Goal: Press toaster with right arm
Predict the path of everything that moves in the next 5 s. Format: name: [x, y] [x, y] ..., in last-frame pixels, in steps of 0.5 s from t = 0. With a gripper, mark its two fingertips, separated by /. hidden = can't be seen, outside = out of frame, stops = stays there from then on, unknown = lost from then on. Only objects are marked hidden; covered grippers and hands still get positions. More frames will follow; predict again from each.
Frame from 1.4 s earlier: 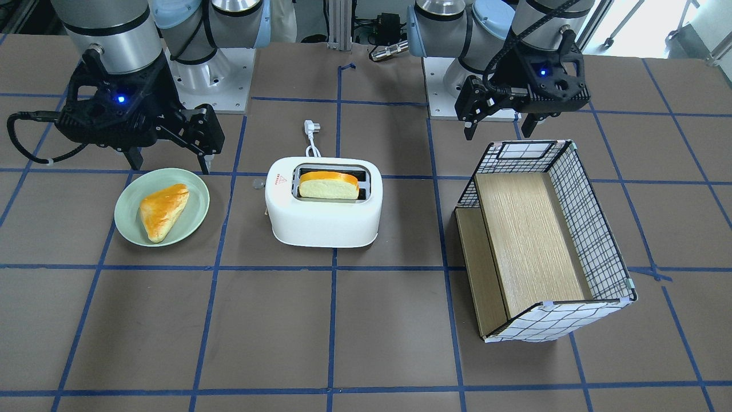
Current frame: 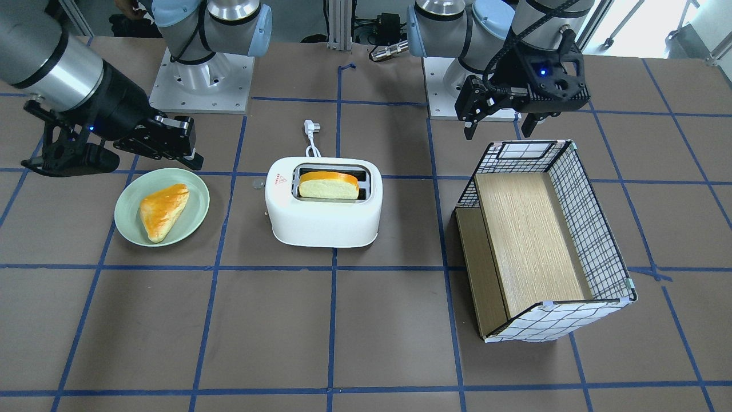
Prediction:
robot's right gripper: [205, 165]/[200, 165] [236, 170]/[236, 170] [261, 177]/[261, 177] [263, 180]/[263, 180] [261, 178]/[261, 178] [259, 179]/[259, 179] [261, 189]/[261, 189] [260, 194]/[260, 194] [261, 194]/[261, 194] [257, 196]/[257, 196] [237, 191]/[237, 191]

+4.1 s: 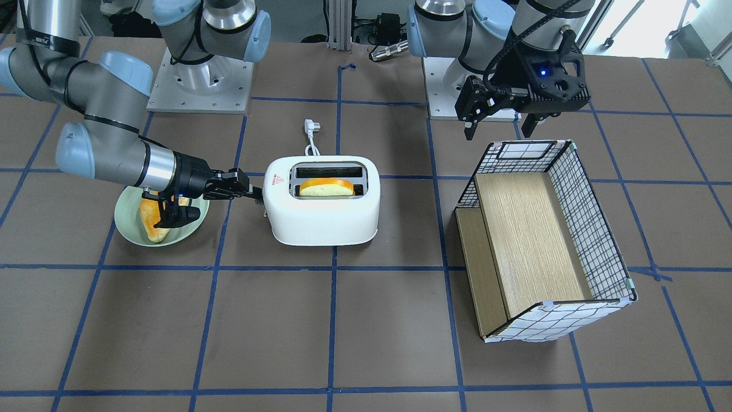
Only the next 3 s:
robot's right gripper: [261, 194]/[261, 194] [252, 196]/[252, 196] [226, 187]/[226, 187] [167, 153]/[167, 153] [169, 141]/[169, 141] [188, 169]/[175, 167] [210, 170]/[154, 169]

